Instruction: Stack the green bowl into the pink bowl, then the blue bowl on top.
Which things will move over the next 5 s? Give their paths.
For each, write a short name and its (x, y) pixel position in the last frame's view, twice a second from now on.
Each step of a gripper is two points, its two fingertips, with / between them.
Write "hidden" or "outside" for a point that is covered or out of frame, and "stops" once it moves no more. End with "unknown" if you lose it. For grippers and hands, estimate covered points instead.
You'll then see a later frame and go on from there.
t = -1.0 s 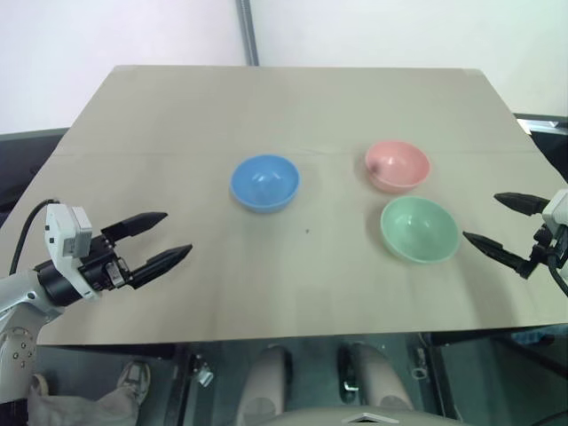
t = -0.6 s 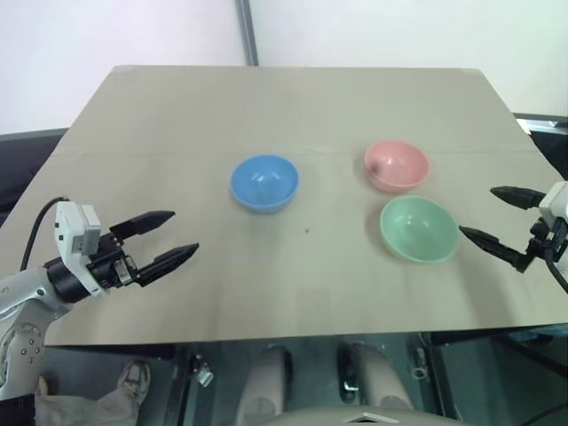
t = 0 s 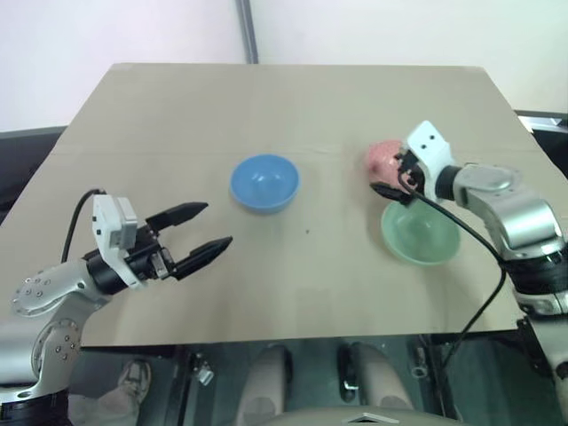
pink bowl: (398, 166) (404, 162) (342, 163) (323, 213) stops
green bowl: (420, 230) (420, 230) (420, 230) (420, 230) (420, 230) (416, 231) (419, 231) (422, 228) (395, 179) (320, 211) (326, 211)
left gripper: (209, 204)/(233, 238) (211, 216)/(238, 248) (211, 210)/(239, 242) (219, 209)/(244, 240) (220, 206)/(244, 237) (227, 203)/(249, 234) (229, 206)/(250, 239) (230, 214)/(248, 250) (214, 242)/(210, 297) (195, 220)/(206, 260) (224, 160)/(237, 203)
right gripper: (393, 157)/(369, 185) (383, 172)/(378, 183) (338, 191)/(327, 203) (314, 233)/(307, 245) (379, 210)/(366, 235) (406, 221)/(389, 247) (402, 236)/(387, 257) (402, 246)/(393, 255) (381, 204)/(371, 213) (327, 193)/(318, 232) (362, 166)/(346, 203)

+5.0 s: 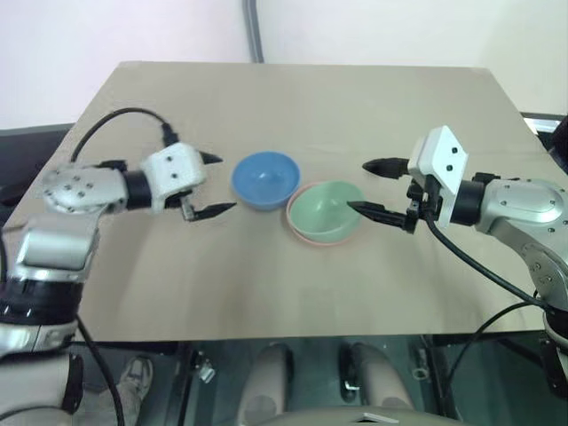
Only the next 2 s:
blue bowl: (264, 183) (266, 180) (278, 176) (307, 189) (324, 196)
left gripper: (224, 160)/(237, 203) (254, 180)/(250, 201) (277, 181)/(271, 198) (308, 183)/(301, 205) (319, 146)/(318, 175)
right gripper: (362, 166)/(346, 203) (390, 173)/(368, 210) (405, 173)/(381, 208) (419, 175)/(392, 207) (426, 183)/(399, 212)

